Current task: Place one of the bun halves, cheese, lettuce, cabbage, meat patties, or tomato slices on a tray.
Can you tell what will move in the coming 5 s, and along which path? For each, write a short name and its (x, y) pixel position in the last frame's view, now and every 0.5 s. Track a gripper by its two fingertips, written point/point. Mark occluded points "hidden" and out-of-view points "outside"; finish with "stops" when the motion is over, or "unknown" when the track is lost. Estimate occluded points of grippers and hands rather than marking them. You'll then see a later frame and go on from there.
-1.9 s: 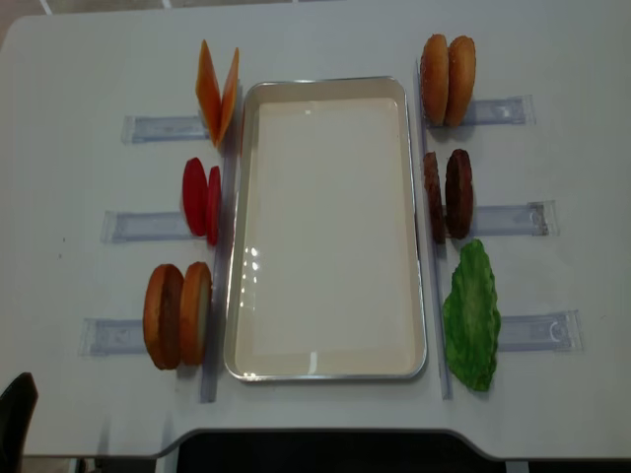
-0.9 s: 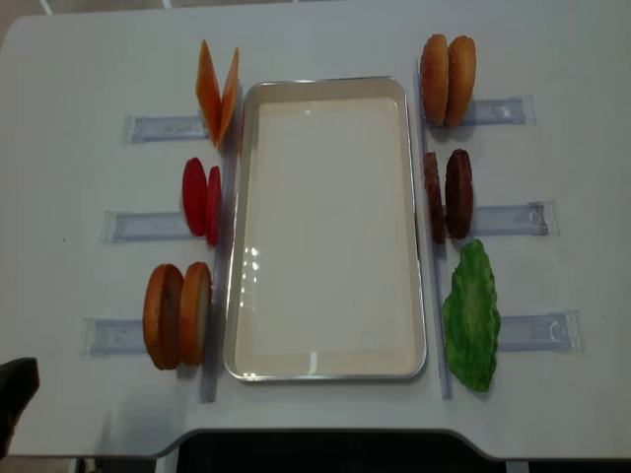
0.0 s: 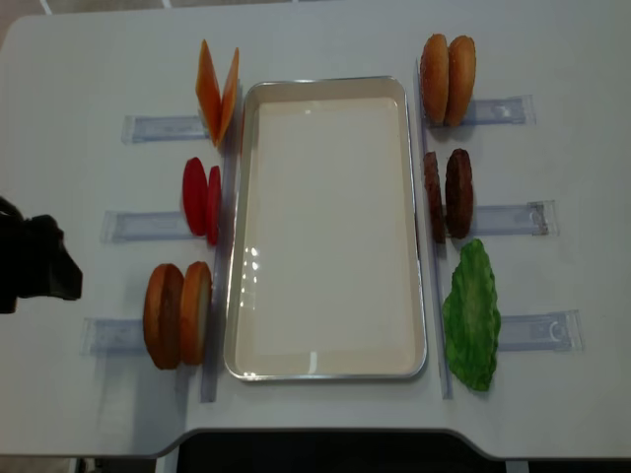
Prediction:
robot's left gripper: outside/(63, 263) (4, 275)/(70, 265) (24, 265)/(81, 253) (30, 265)/(88, 251) (89, 259)/(149, 253) (139, 257)/(198, 253) (165, 257)/(222, 254) (182, 270)/(237, 268) (180, 283)/(234, 283) (178, 286)/(215, 287) (184, 289)/(200, 289)

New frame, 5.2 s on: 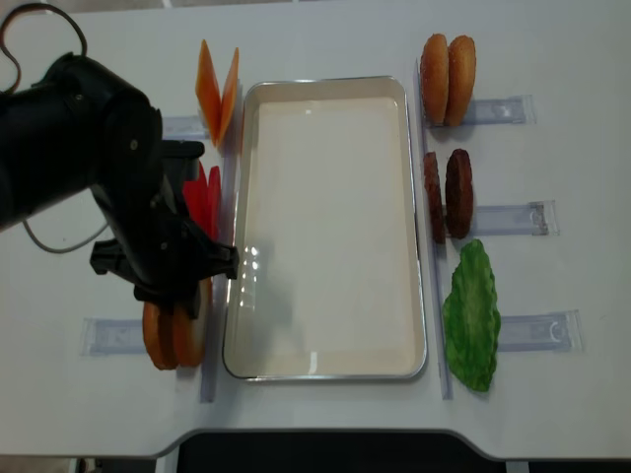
bun half with pale cut face: (192, 315) (202, 280) (239, 261) (277, 242) (314, 224) (324, 245) (321, 250) (317, 255) (314, 266) (310, 276) (310, 278)
robot's left gripper: (184, 289)/(199, 290) (191, 255)/(207, 254) (263, 204)/(277, 203) (303, 211)/(313, 209) (329, 215)/(338, 212) (340, 235)/(349, 231) (337, 239)/(345, 235) (335, 246)/(344, 242) (331, 257)/(344, 250) (303, 267)/(331, 256) (286, 219)/(320, 206)

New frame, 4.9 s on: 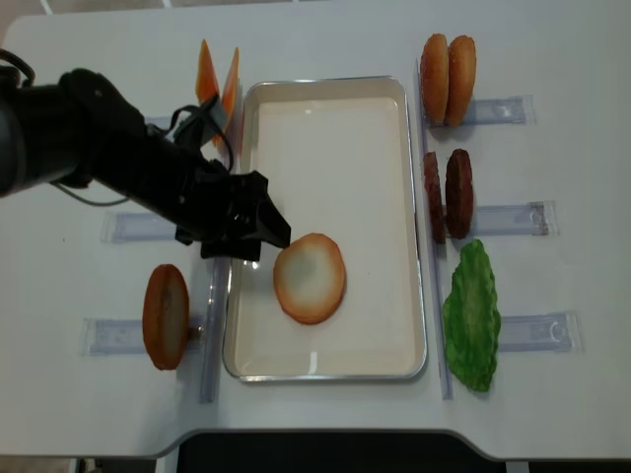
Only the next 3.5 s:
robot's left gripper: (284, 241)/(317, 229) (266, 145)/(302, 135) (127, 147)/(167, 141) (18, 166)/(68, 166) outside/(46, 222) outside/(31, 341) outside outside

